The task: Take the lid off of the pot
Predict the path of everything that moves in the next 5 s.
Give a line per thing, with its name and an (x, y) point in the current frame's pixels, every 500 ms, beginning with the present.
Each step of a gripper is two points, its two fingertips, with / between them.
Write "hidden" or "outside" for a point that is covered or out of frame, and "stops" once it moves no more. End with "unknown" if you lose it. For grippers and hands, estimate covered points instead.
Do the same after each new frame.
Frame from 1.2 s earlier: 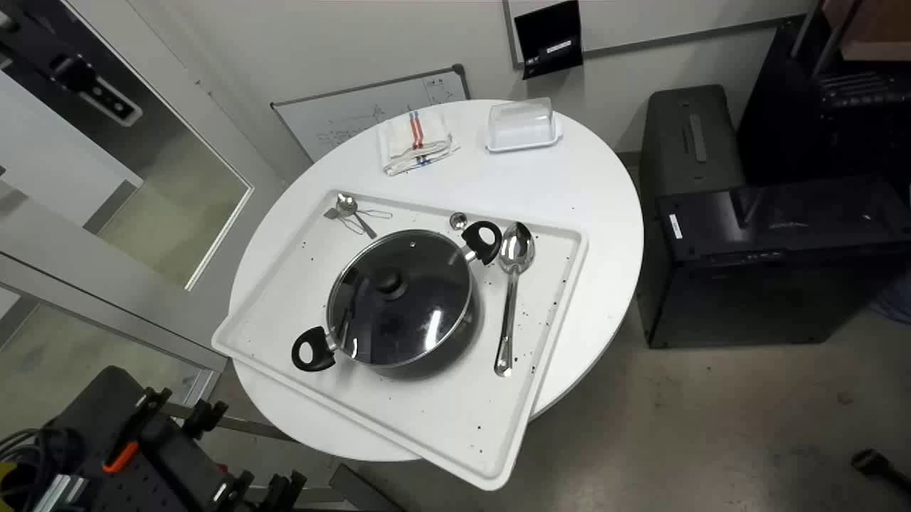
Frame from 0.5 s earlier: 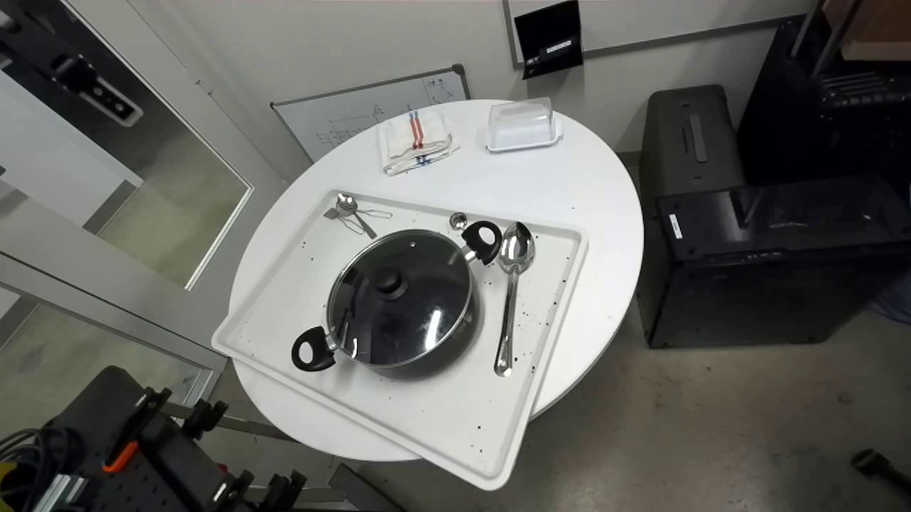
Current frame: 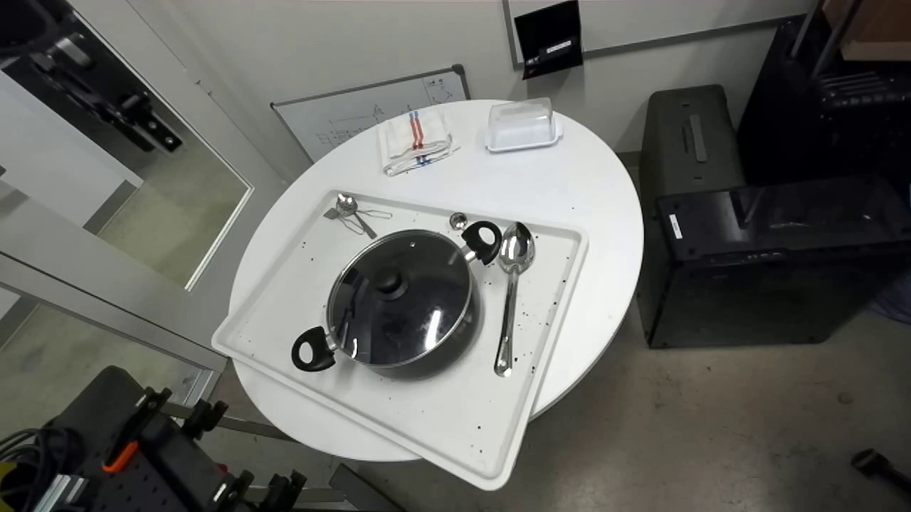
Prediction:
glass pot lid with black knob: (400, 297) (400, 297) (400, 297) (400, 297) (400, 297) (400, 297) (400, 297) (400, 297) (398, 296) (395, 289) (380, 279)
gripper: (183, 150)/(160, 147) (241, 191)/(209, 182) (302, 211)/(263, 201) (345, 235)/(304, 223) (374, 262)/(333, 246) (394, 279)/(354, 262) (401, 288)/(362, 271) (402, 287)/(370, 274) (399, 285)/(379, 277) (397, 280)/(376, 272) (381, 263)/(359, 258)

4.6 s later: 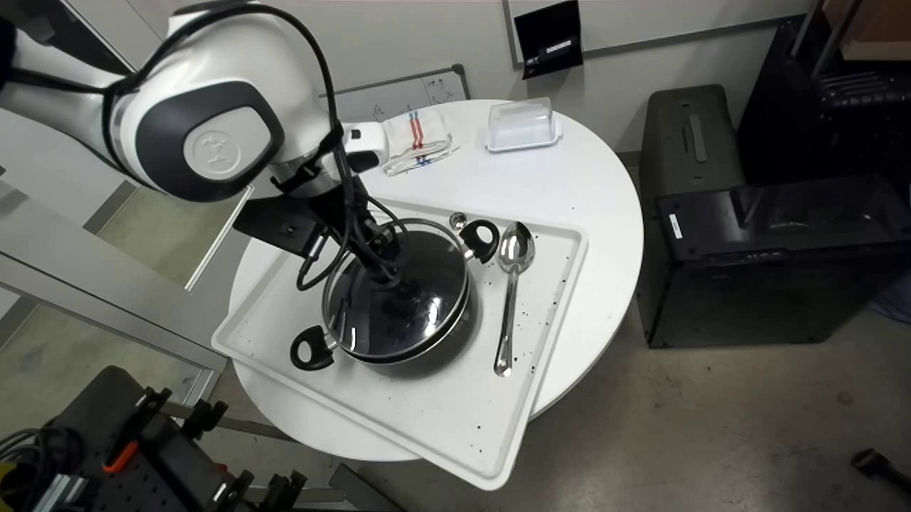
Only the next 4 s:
glass pot lid with black knob: (394, 287) (375, 277) (340, 269) (312, 258) (297, 258) (303, 268) (316, 279) (319, 287) (319, 287)
gripper: (395, 276)/(374, 268) (376, 263)/(354, 258) (341, 250)/(319, 251) (309, 236)/(288, 242) (296, 239)/(277, 247) (301, 250)/(282, 258) (317, 261)/(298, 269) (320, 271)/(301, 278) (326, 265)/(295, 277)

